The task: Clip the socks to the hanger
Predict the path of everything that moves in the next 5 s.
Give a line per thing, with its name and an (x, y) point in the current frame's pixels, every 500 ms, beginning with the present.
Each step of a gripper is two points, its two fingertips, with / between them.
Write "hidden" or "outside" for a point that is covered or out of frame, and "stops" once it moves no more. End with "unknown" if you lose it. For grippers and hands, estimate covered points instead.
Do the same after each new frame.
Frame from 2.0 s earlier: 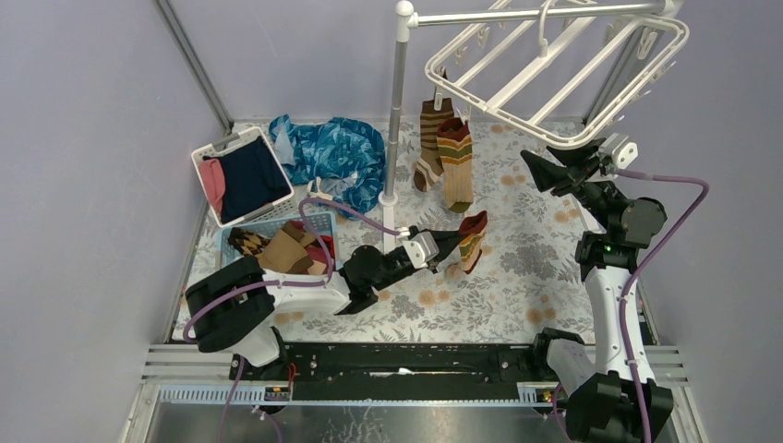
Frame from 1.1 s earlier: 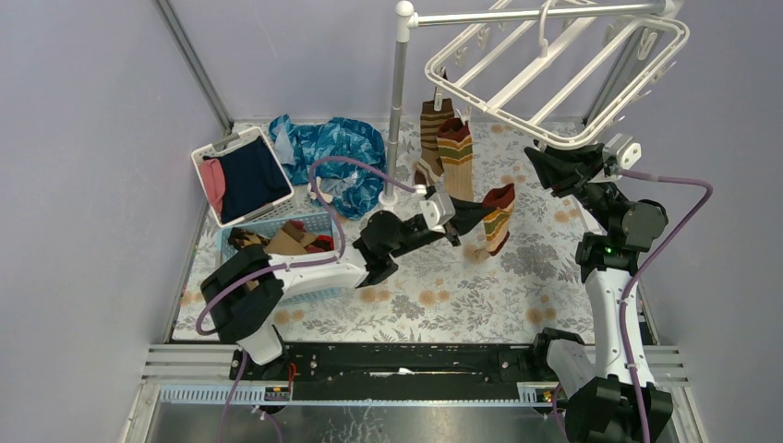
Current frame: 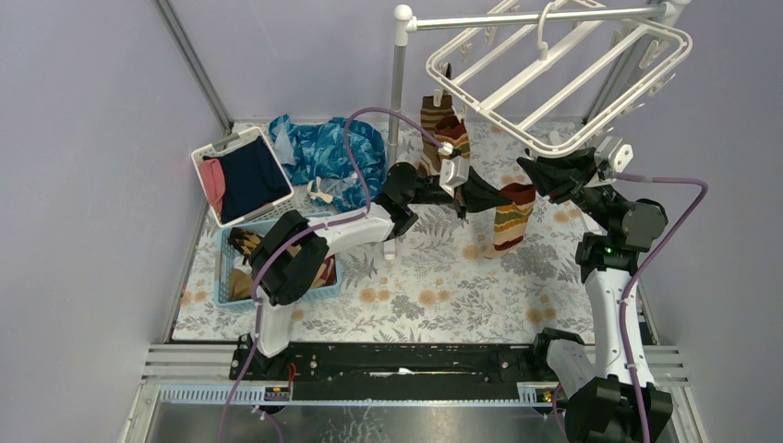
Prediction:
robot's left gripper: (512, 198)/(512, 198) (515, 189)/(515, 189) stops

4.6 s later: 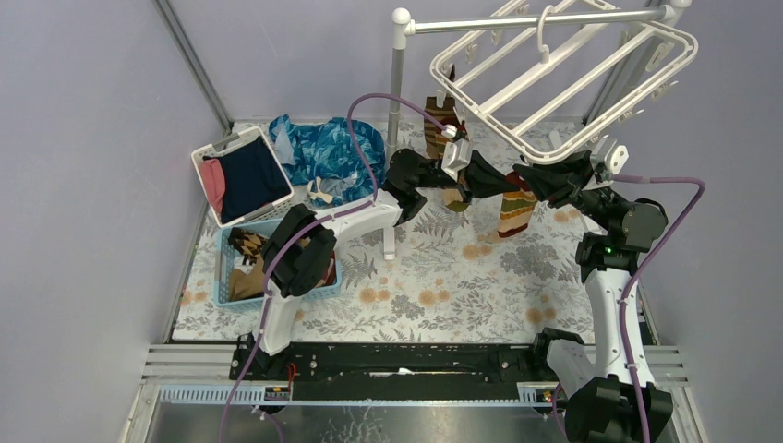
striped sock with dark red cuff: (516, 204) (516, 203) (515, 202) (513, 202) (509, 204) (510, 201) (521, 193) (512, 204) (512, 199) (508, 197) (501, 196)
plain brown sock: (257, 277) (257, 277) (257, 277) (260, 274) (267, 269) (270, 264) stops
robot's left gripper: (519, 184)/(519, 184) (517, 181)/(517, 181) (516, 178)/(516, 178) (516, 178)/(516, 179) (504, 172)/(504, 199) (460, 187)/(467, 225) (415, 210)/(430, 246) (385, 221)/(405, 253) (382, 225)/(402, 255) stops
robot's right gripper: (514, 164)/(519, 156) (513, 165)/(519, 156) (513, 165)/(519, 157) (507, 174)/(520, 154) (501, 192)/(521, 156) (506, 210)/(533, 181) (518, 199)/(553, 180) (533, 192)/(574, 177) (520, 202)/(551, 192) (512, 200)/(528, 189) (499, 193)/(501, 191)

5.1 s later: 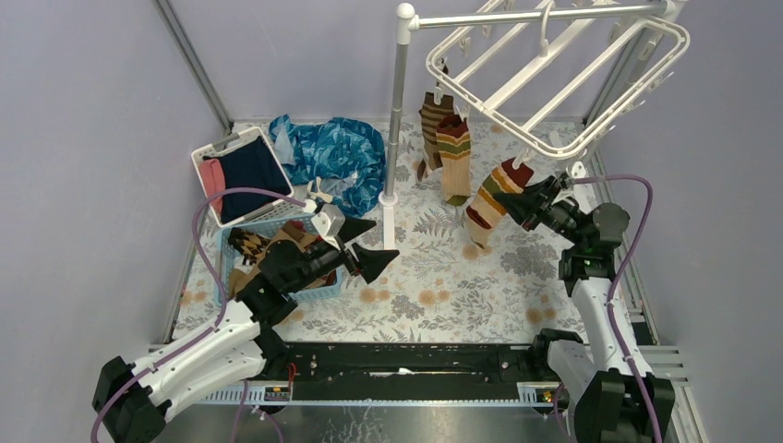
striped sock with dark red cuff: (495, 199) (479, 198) (466, 197) (473, 210) (480, 223) (497, 218) (514, 210) (513, 206) (510, 204) (508, 188) (507, 197)
plain brown sock: (267, 259) (267, 259) (267, 259) (267, 259) (267, 259) (267, 259) (267, 259) (267, 259) (267, 259) hidden (285, 257)
robot's left gripper: (381, 227)/(402, 255) (381, 228)/(402, 255) (383, 229)/(404, 256) (382, 228)/(404, 255) (382, 228)/(403, 254) (382, 228)/(403, 255) (371, 228)/(395, 249) (343, 237)/(372, 246) (317, 241)/(347, 240) (295, 236)/(322, 230) (274, 234)/(288, 225)
robot's right gripper: (493, 194)/(495, 191) (468, 205)/(469, 201) (452, 204)/(453, 200) (454, 230)/(455, 198) (465, 270)/(470, 236) (479, 262)/(490, 230) (483, 279)/(494, 245) (483, 295)/(492, 259) stops

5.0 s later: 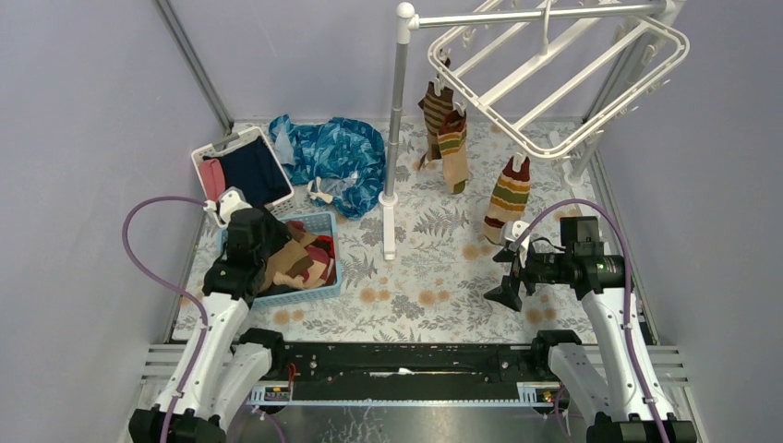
striped sock with dark red cuff: (508, 197) (498, 197) (505, 192) (494, 197) (501, 194) (490, 194) stops
plain brown sock: (285, 257) (286, 258) (286, 260) (286, 261) (286, 261) (286, 259) (283, 251) (286, 223) (358, 217) (410, 272) (453, 292)
robot's left gripper: (274, 234)/(288, 224) (276, 250)/(292, 237) (287, 252)/(305, 239) (291, 250)/(301, 242) (291, 253)/(307, 243) (297, 250)/(298, 249) (296, 233)/(296, 233) (279, 204)/(279, 204) (344, 206)/(344, 206) (417, 261)/(417, 261) (461, 280)/(461, 280)
robot's right gripper: (484, 296)/(493, 260) (484, 296)/(493, 260) (484, 296)/(492, 261) (483, 297)/(491, 262) (484, 298)/(491, 262) (484, 298)/(491, 262) (484, 298)/(491, 262) (484, 301)/(490, 265) (485, 326)/(480, 284) (485, 311)/(480, 264) (473, 307)/(463, 267)

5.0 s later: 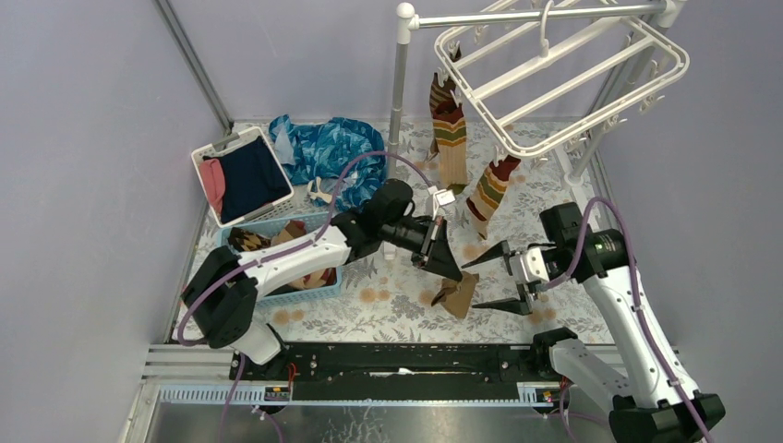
plain brown sock: (456, 294) (459, 296) (467, 306) (501, 314) (485, 297) (493, 306) (493, 307) (459, 294) (444, 291) (445, 297) (446, 303)
robot's left gripper: (463, 281)/(463, 281) (472, 280)/(472, 280) (447, 277)/(454, 276) (425, 280)/(426, 320) (457, 276)/(464, 311) (471, 279)/(474, 295) (474, 288)/(474, 293) (468, 284)/(468, 284) (456, 282)/(456, 282) (449, 285)/(449, 285) (449, 290)/(449, 290)
robot's right gripper: (472, 307)/(461, 269) (456, 300)/(451, 289) (464, 304)/(464, 304) (482, 288)/(482, 287) (483, 279)/(483, 278) (481, 279)/(481, 279) (481, 280)/(481, 280) (489, 284)/(494, 244) (526, 237)/(557, 204) (553, 215)/(592, 189) (572, 241)/(602, 217)

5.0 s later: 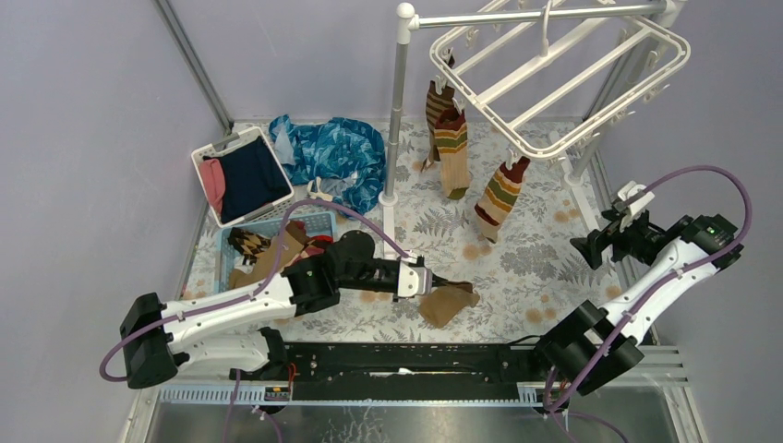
plain brown sock: (447, 303) (447, 304) (447, 306) (448, 307) (449, 310) (449, 310) (449, 310) (450, 311) (450, 311) (454, 307) (466, 296)
robot's left gripper: (449, 290)/(449, 290) (451, 289)/(451, 289) (450, 291)/(450, 291) (450, 293)/(450, 293) (452, 297)/(452, 297) (454, 297)/(454, 297) (458, 296)/(458, 296) (459, 297)/(459, 297) (460, 297)/(460, 297) (461, 293)/(461, 293) (470, 276)/(470, 276)
robot's right gripper: (570, 240)/(600, 214) (544, 219)/(569, 183) (552, 195)/(580, 157) (544, 185)/(565, 147) (533, 182)/(550, 143) (530, 187)/(546, 148) (526, 188)/(540, 146) (521, 195)/(534, 154) (523, 191)/(537, 147) (520, 202)/(533, 161) (507, 261)/(522, 225)

